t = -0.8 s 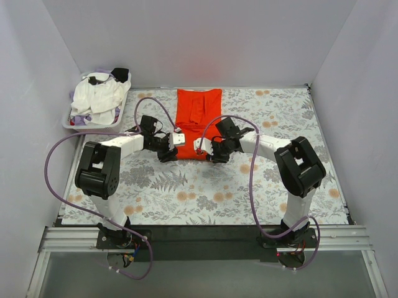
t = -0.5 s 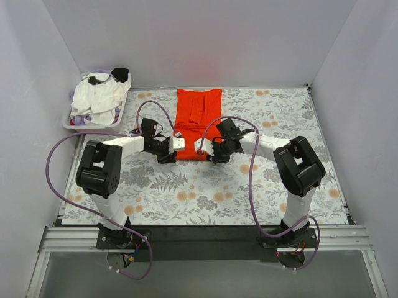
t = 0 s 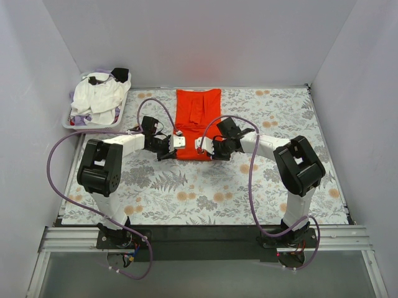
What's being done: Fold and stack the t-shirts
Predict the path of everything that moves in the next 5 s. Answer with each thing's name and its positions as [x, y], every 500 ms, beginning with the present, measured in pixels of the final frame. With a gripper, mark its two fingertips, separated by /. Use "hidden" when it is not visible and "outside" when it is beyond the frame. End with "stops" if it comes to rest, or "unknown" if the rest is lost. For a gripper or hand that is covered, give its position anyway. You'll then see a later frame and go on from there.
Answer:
red t-shirt: [198, 125] [198, 117] [198, 149] [196, 157] [194, 154] [193, 150] [194, 148] [195, 147] [193, 148] [159, 163] [128, 175]
robot's left gripper: [177, 162]/[177, 162] [179, 142]/[179, 142] [177, 176]/[177, 176] [173, 157]/[173, 157] [174, 134]/[174, 134] [174, 133]/[174, 133] [176, 129]/[177, 129] [179, 127]/[192, 123] [192, 144]/[208, 138] [161, 157]/[177, 151] [117, 183]/[135, 178]
robot's right gripper: [215, 158]/[215, 158] [218, 137]/[218, 137] [222, 166]/[222, 166] [217, 154]/[217, 154] [213, 132]/[213, 132] [212, 133]/[212, 133] [214, 128]/[214, 127] [225, 127]/[233, 112] [240, 139]/[253, 123] [243, 140]/[256, 124] [244, 141]/[256, 124]

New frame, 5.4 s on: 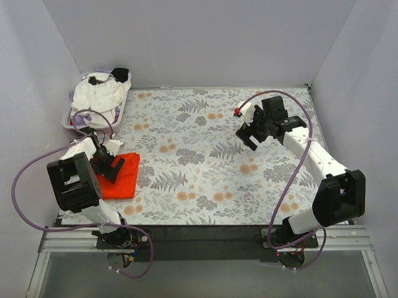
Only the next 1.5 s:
red t-shirt: [112, 176] [105, 173] stops
robot's left gripper: [102, 181]/[121, 178] [95, 177]/[113, 175] [94, 140]/[113, 137] [163, 128]/[181, 124]
robot's right gripper: [245, 142]/[257, 126] [246, 144]/[257, 127] [243, 143]/[256, 126] [249, 144]/[265, 129]

